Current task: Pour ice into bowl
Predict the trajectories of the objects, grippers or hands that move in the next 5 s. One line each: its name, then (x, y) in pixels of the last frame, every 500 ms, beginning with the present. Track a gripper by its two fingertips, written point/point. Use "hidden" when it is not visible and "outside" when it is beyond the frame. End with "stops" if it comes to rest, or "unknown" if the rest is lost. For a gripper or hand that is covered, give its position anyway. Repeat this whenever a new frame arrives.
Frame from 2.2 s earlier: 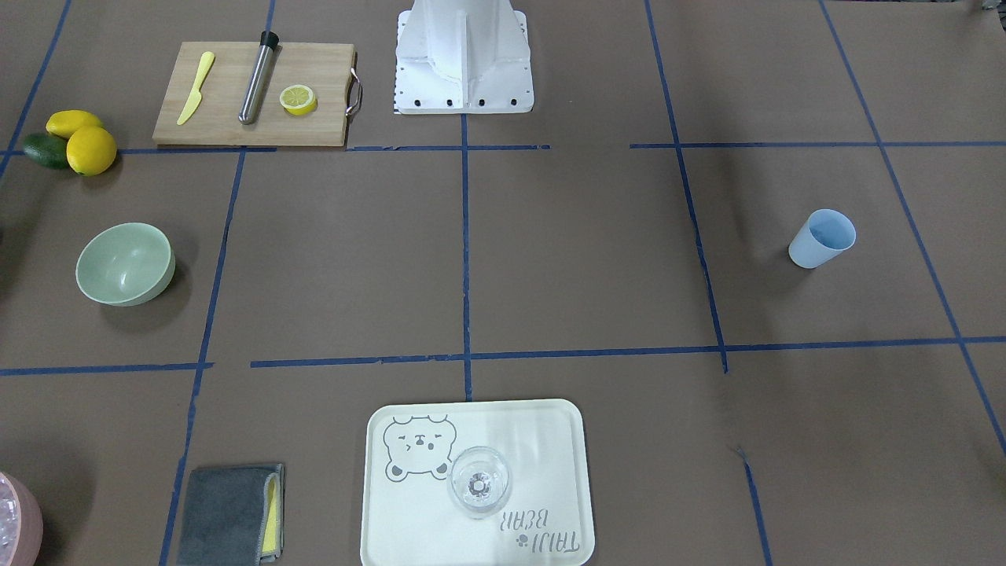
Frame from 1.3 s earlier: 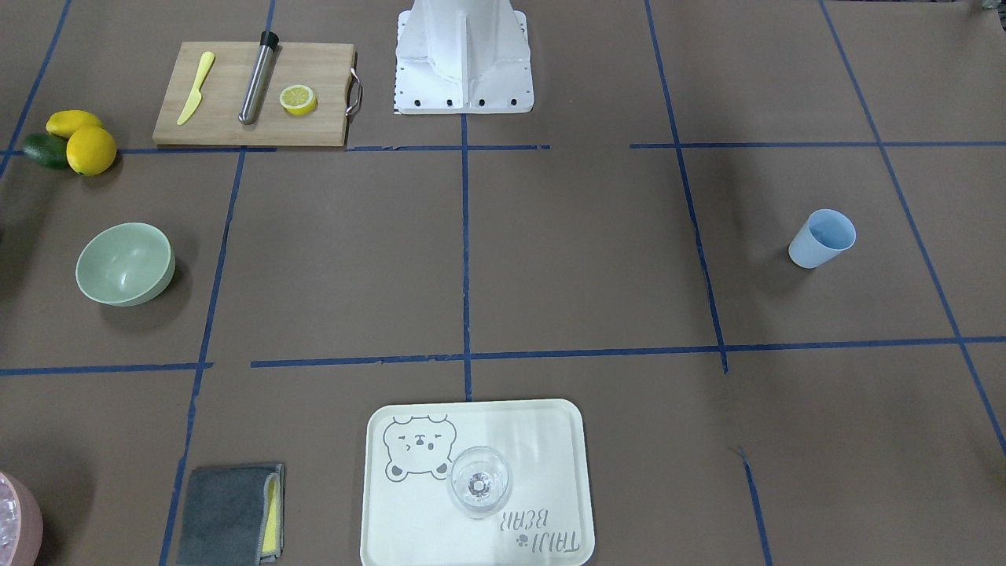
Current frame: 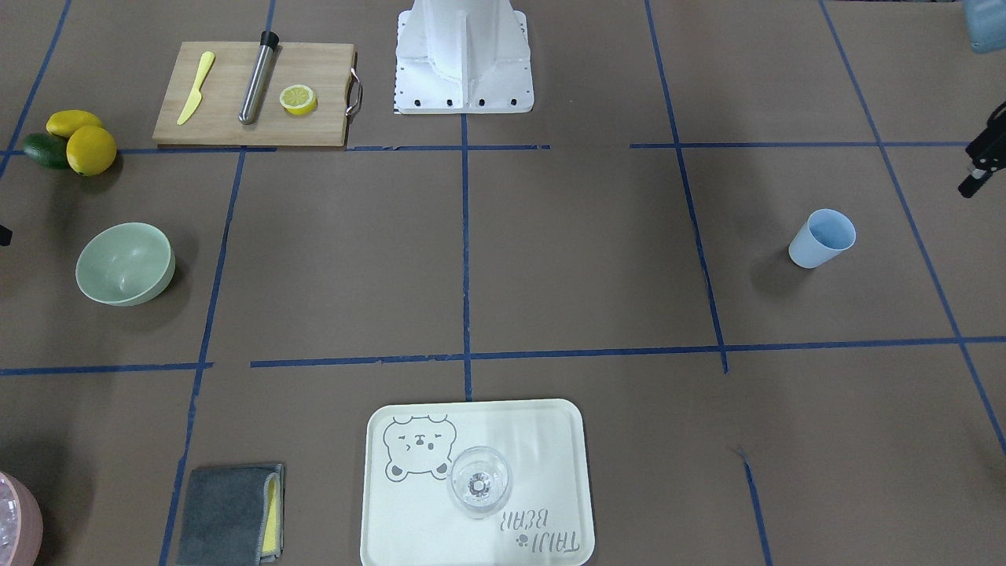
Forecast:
light green bowl: (126, 264) (126, 264) (136, 258) (152, 247) (168, 236) (279, 220) (413, 202) (485, 218) (548, 239) (589, 254) (587, 257)
robot's left gripper: outside/(968, 195) (939, 191)/(880, 179) (928, 177)/(869, 168) (930, 173)/(870, 164) (924, 172)/(866, 164) (901, 178)/(841, 173) (888, 171)/(830, 169) (862, 177)/(808, 178) (864, 180)/(810, 182) (865, 185)/(812, 188) (853, 198)/(802, 203)
robot's right gripper: (5, 241)/outside (68, 248)/(9, 252) (113, 259)/(59, 259) (128, 261)/(99, 261) (135, 244)/(133, 244) (201, 232)/(199, 233) (370, 209)/(367, 209) (481, 210)/(478, 210) (543, 243)/(541, 243) (551, 248)/(540, 246) (578, 246)/(528, 236)

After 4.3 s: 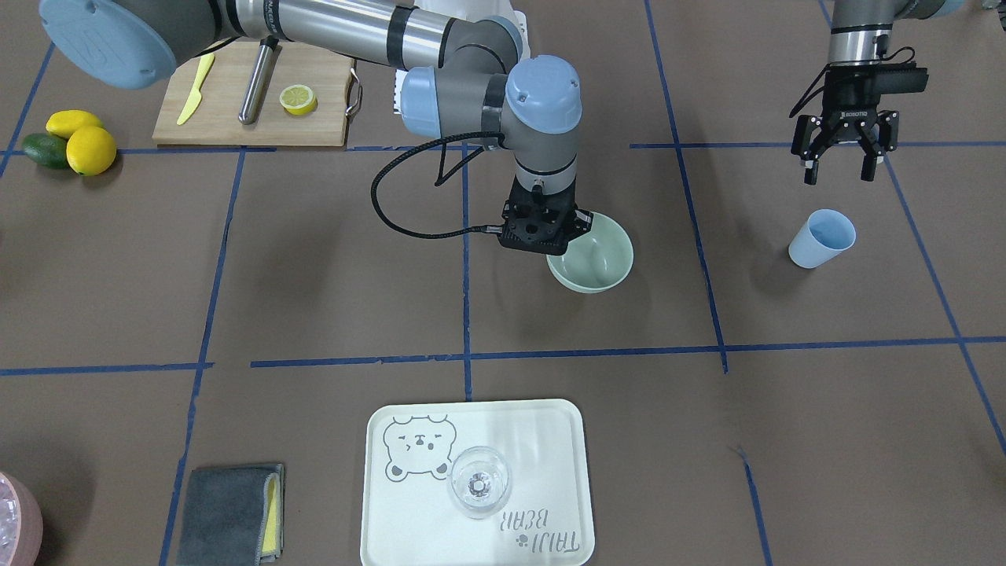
light blue cup: (822, 239) (822, 239) (822, 239) (822, 239) (822, 239) (822, 239) (823, 238) (822, 233) (796, 230) (745, 230) (709, 238)
robot's left gripper: (865, 182)/(812, 185) (856, 195)/(804, 199) (858, 207)/(806, 213) (848, 225)/(797, 232) (837, 237)/(787, 244) (841, 239)/(791, 246) (836, 243)/(797, 249) (840, 242)/(801, 244) (821, 234)/(777, 234) (761, 240)/(716, 237) (723, 247)/(677, 245)
robot's right gripper: (547, 247)/(544, 247) (570, 248)/(529, 240) (577, 241)/(521, 228) (559, 228)/(499, 214) (552, 229)/(491, 217) (550, 233)/(488, 221) (542, 238)/(480, 225) (515, 234)/(454, 223) (420, 221)/(358, 216) (343, 214)/(279, 213) (287, 223)/(221, 223)

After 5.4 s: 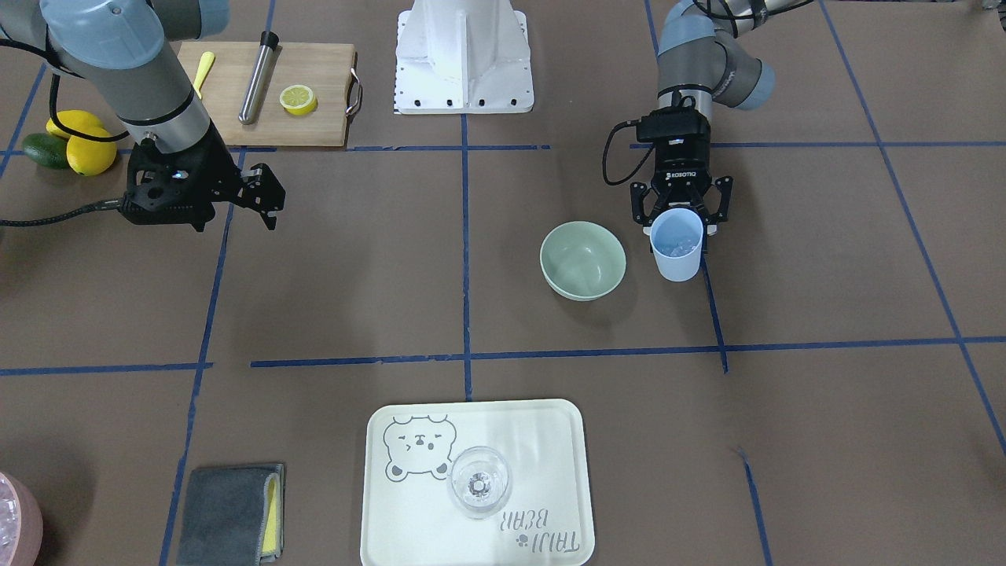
light blue cup: (677, 245) (676, 246) (675, 247) (672, 245) (667, 240) (662, 236) (663, 234) (661, 234) (659, 231) (657, 226) (661, 219)
clear ice cubes: (677, 252) hidden hidden hidden hidden (575, 263) (585, 261) (580, 269) stops
robot's left gripper: (703, 253)/(658, 253) (697, 252)/(656, 255) (699, 249)/(666, 258) (696, 243)/(675, 255) (682, 237)/(671, 250) (671, 232)/(670, 246) (671, 228)/(678, 243) (668, 228)/(678, 244) (663, 225)/(674, 242) (667, 217)/(670, 237) (677, 208)/(667, 232)
robot's right gripper: (271, 226)/(206, 227) (275, 224)/(210, 226) (281, 228)/(217, 231) (291, 231)/(228, 234) (295, 229)/(232, 232) (296, 228)/(234, 230) stops

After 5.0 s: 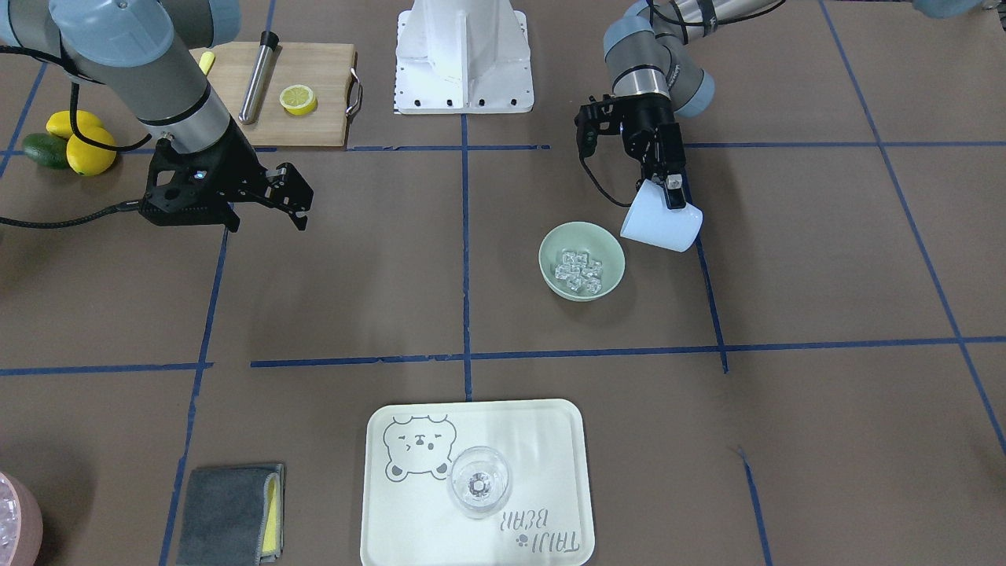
light blue cup: (662, 219) (645, 215) (634, 212) (635, 211) (685, 211) (738, 212) (784, 217) (819, 229) (824, 240) (818, 250) (813, 258)
robot's left gripper: (677, 208)/(666, 232) (665, 212)/(638, 231) (661, 215)/(621, 226) (661, 218)/(615, 222) (668, 222)/(621, 220) (726, 225)/(680, 224) (826, 220)/(777, 222) (849, 234)/(802, 235) (837, 254)/(794, 254) (825, 263)/(783, 261) (826, 269)/(787, 264)
robot's right gripper: (302, 226)/(240, 228) (306, 226)/(244, 228) (308, 226)/(246, 228) (309, 226)/(247, 228) (313, 229)/(250, 231) (319, 228)/(257, 230) (372, 231)/(312, 230) (411, 231)/(353, 229) (437, 229)/(380, 227) (454, 231)/(398, 231) (466, 230)/(410, 229)

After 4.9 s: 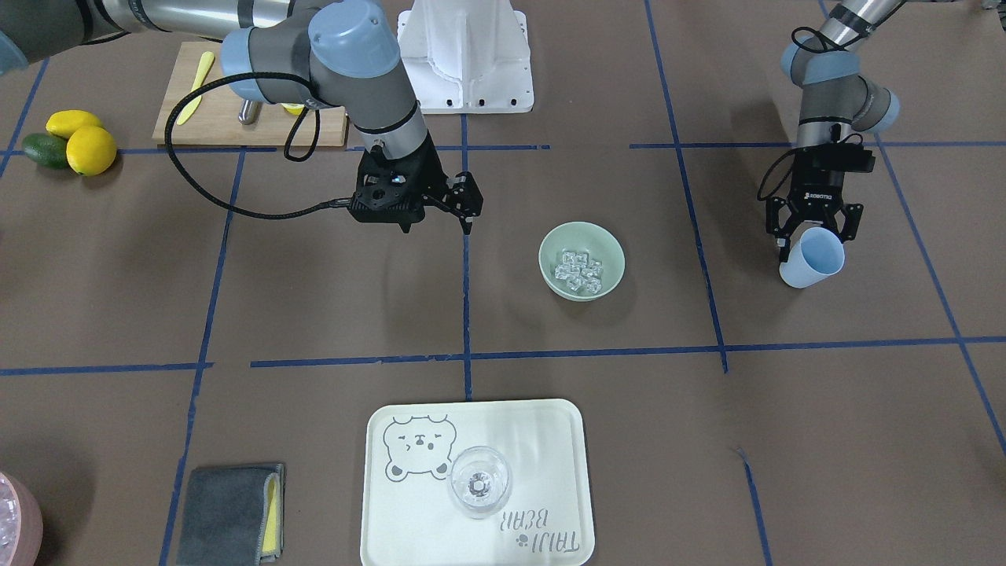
light green bowl: (582, 261) (582, 261) (582, 261) (582, 261) (582, 261) (582, 261) (582, 261) (567, 246) (542, 220) (480, 208) (347, 223)
clear ice cubes: (578, 272) (578, 272) (578, 272) (578, 272) (578, 272) (578, 272) (578, 272) (565, 258) (542, 232) (484, 220) (356, 233)
robot's left gripper: (825, 267)/(785, 263) (837, 268)/(784, 261) (841, 263)/(786, 255) (857, 244)/(800, 234) (876, 243)/(814, 231) (917, 245)/(849, 232) (966, 251)/(892, 238) (1002, 264)/(923, 254) outside/(952, 259) outside/(975, 244) outside
robot's right gripper: (465, 230)/(409, 229) (468, 228)/(412, 228) (469, 227)/(413, 227) (470, 226)/(415, 226) (512, 232)/(458, 230) (562, 254)/(508, 250) (563, 262)/(522, 259) (546, 257)/(544, 257) (552, 236)/(549, 236) (436, 205)/(433, 205) (294, 224)/(291, 225)

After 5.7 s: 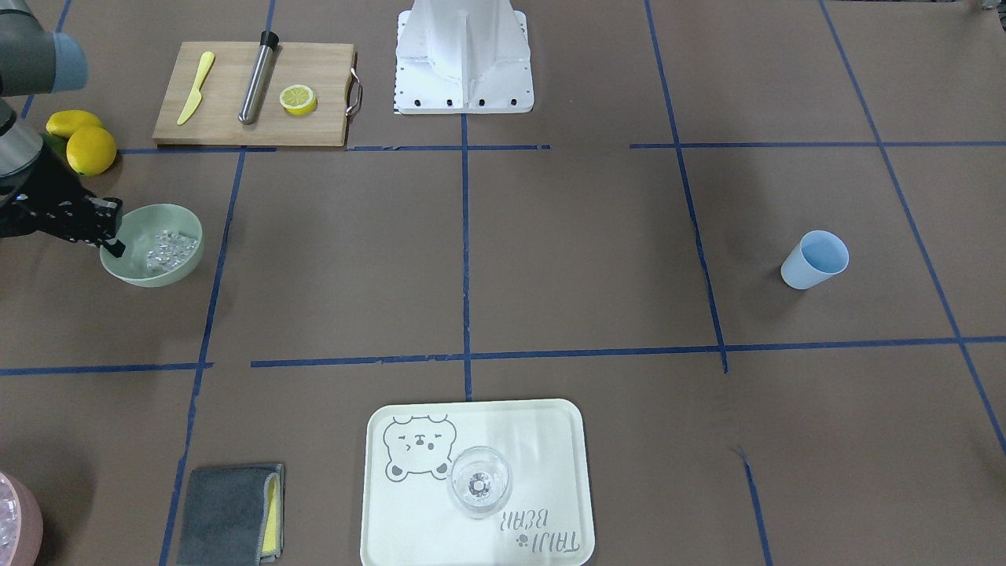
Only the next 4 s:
light green bowl: (153, 245) (114, 251) (88, 255) stops
clear ice cubes: (170, 252) (131, 257) (105, 261) stops
robot's right gripper: (119, 254)/(117, 254) (61, 256)/(57, 256) (41, 259)/(6, 259) outside outside outside outside outside outside

